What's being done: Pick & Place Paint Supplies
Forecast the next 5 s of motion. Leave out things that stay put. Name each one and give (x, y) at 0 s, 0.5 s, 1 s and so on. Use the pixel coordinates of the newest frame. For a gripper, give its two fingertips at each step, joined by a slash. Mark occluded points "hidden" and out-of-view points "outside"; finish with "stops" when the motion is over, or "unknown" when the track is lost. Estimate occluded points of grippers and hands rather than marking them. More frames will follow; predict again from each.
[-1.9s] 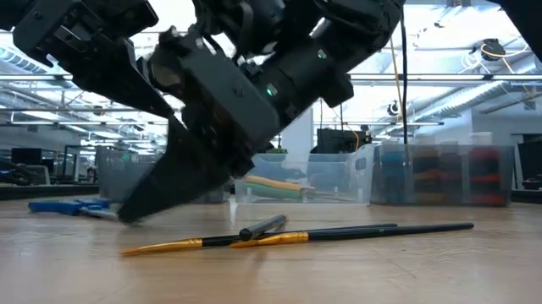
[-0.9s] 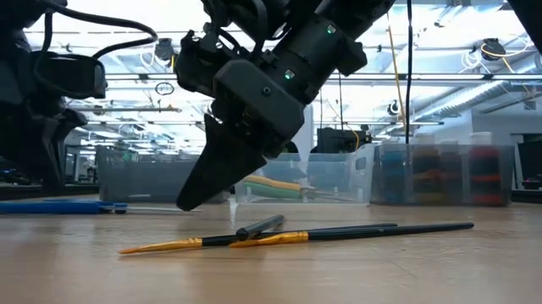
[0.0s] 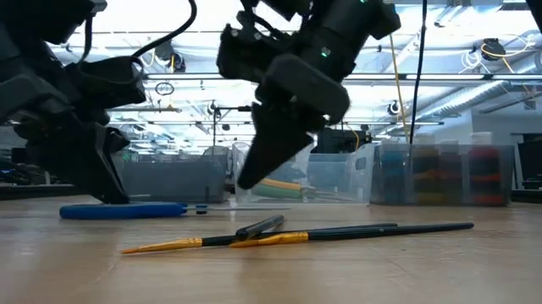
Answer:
blue-handled scissors: (152, 210) (151, 210) (151, 210) (151, 210) (152, 209) (148, 209) (146, 209) (149, 209) (152, 210) (156, 211) (136, 214)
robot's left gripper: (122, 210)/(120, 210) (122, 210)/(119, 210) (122, 210)/(119, 210) (122, 210)/(119, 210) (126, 205)/(123, 206) (136, 123)/(132, 120) (127, 154)/(97, 144) (118, 205)/(87, 212) (108, 234)/(87, 242) (90, 248)/(78, 252) (95, 207)/(95, 207)
robot's right gripper: (243, 196)/(243, 196) (249, 206)/(249, 206) (247, 203)/(247, 203) (249, 205)/(249, 205) (277, 236)/(277, 236) (288, 253)/(288, 253) (284, 251)/(284, 251) (284, 251)/(284, 251) (284, 251)/(284, 251) (283, 250)/(283, 250) (264, 146)/(264, 146)

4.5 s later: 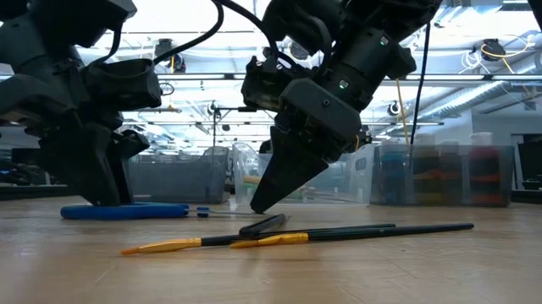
blue-handled scissors: (156, 211) (136, 214) (129, 215) (150, 213) (171, 211) (176, 209) (177, 209) (178, 209) (187, 204) (216, 182) (219, 169)
robot's left gripper: (90, 248)/(78, 252) (95, 207)/(95, 207) (101, 198)/(99, 198) (93, 205)/(65, 205) (109, 239)/(95, 246) (106, 245)/(103, 246) (106, 245)/(103, 246) (107, 248)/(103, 250) (108, 247)/(104, 249) (152, 104)/(144, 98) (154, 61)/(151, 57)
robot's right gripper: (283, 250)/(283, 250) (264, 146)/(264, 146) (272, 106)/(272, 106) (274, 132)/(273, 135) (295, 180)/(294, 181) (312, 208)/(315, 211) (308, 211)/(307, 209) (295, 278)/(293, 268) (320, 296)/(317, 292) (300, 225)/(298, 223) (296, 194)/(296, 194)

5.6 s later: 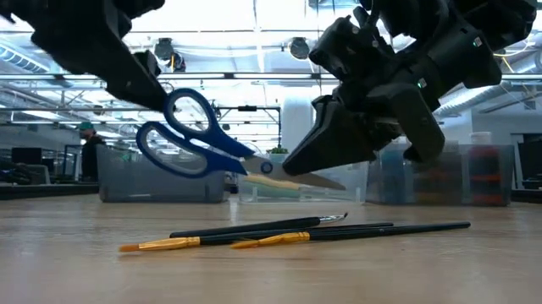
blue-handled scissors: (222, 154) (216, 141) (223, 119) (238, 64) (256, 83) (274, 124) (279, 162) (283, 176) stops
black paintbrush with silver ferrule: (259, 226) (259, 226) (259, 226) (259, 226) (259, 226) (259, 226) (259, 226) (259, 226) (259, 226) (258, 227) (281, 219)
robot's left gripper: (178, 110)/(159, 92) (196, 123)/(180, 110) (195, 108)/(193, 104) (218, 33)/(218, 27) (242, 82)/(243, 78) (257, 110)/(258, 106) (254, 121)/(262, 103) (259, 84)/(261, 54) (233, 34)/(229, 5) (228, 42)/(224, 14) (228, 43)/(224, 15)
robot's right gripper: (281, 174)/(281, 174) (273, 161)/(273, 161) (273, 151)/(273, 151) (300, 11)/(300, 12) outside outside outside outside (355, 147)/(337, 148) (328, 238)/(315, 232) (363, 292)/(361, 291)

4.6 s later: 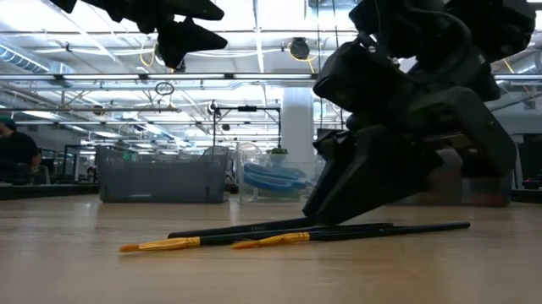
black paintbrush with silver ferrule: (257, 227) (286, 217) (296, 151) (298, 108) (299, 109) (324, 179) (338, 214) (320, 217) (313, 207) (335, 186) (325, 180)
robot's left gripper: (228, 44)/(224, 16) (228, 43)/(224, 15) (232, 67)/(230, 39) (263, 96)/(251, 66) (276, 129)/(275, 116) (269, 102)/(269, 101) (266, 109)/(266, 105) (268, 108)/(268, 104) (268, 108)/(268, 104) (264, 105)/(263, 99) (268, 122)/(265, 105)
robot's right gripper: (332, 252)/(320, 245) (355, 285)/(354, 285) (325, 133)/(325, 133) (322, 119)/(322, 119) (318, 114)/(318, 114) (315, 105)/(315, 105) (340, 195)/(321, 187) (339, 265)/(323, 255) (338, 276)/(338, 275) (316, 189)/(316, 189) (309, 180)/(309, 180)

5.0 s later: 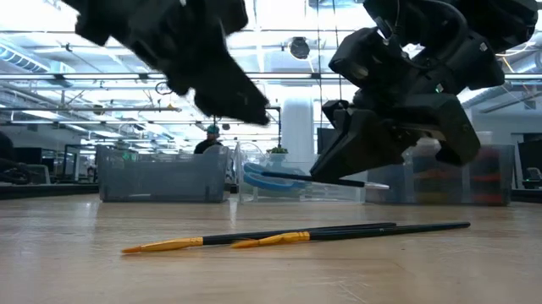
black paintbrush with silver ferrule: (325, 180) (321, 175) (316, 170) (314, 166) (307, 156) (256, 104) (186, 106) (161, 153) (161, 195) stops
black paintbrush with gold ferrule: (351, 233) (351, 233) (351, 233) (351, 233) (351, 233) (351, 233) (351, 233) (351, 233) (351, 233) (347, 233) (337, 231)
robot's left gripper: (268, 122)/(265, 105) (282, 176)/(287, 173) (294, 162)/(299, 154) (292, 165)/(295, 160) (293, 163)/(294, 163) (244, 74)/(244, 73) (159, 108)/(159, 108) (151, 128)/(153, 122) (158, 114)/(159, 99) (159, 113)/(160, 92) (159, 113)/(160, 94)
robot's right gripper: (309, 180)/(309, 180) (303, 173)/(303, 173) (300, 169)/(300, 169) (297, 164)/(297, 164) (294, 159)/(294, 159) (318, 33)/(318, 33) (327, 10)/(327, 10) (321, 9)/(321, 9) outside (335, 109)/(311, 116) (311, 249)/(293, 235)

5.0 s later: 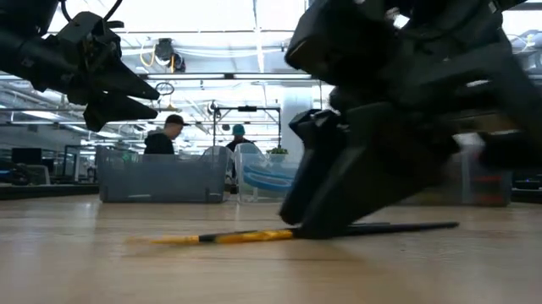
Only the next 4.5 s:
black paintbrush with gold ferrule: (257, 234) (261, 222) (265, 210) (267, 205) stops
black paintbrush with gold ferrule: (337, 231) (335, 224) (333, 216) (321, 212) (311, 212) (314, 184) (297, 55) (293, 19) (294, 11) (295, 3)
robot's left gripper: (159, 113)/(160, 94) (159, 113)/(160, 94) (159, 113)/(160, 94) (159, 113)/(160, 94) (159, 113)/(160, 94) (159, 113)/(160, 93) (162, 68)/(150, 40) (209, 47)/(199, 21) outside outside
robot's right gripper: (311, 249)/(293, 235) (282, 196)/(277, 189) (278, 206)/(278, 199) (272, 223)/(272, 216) (292, 265)/(291, 263) (273, 210)/(272, 210) (244, 22)/(244, 22) outside outside outside

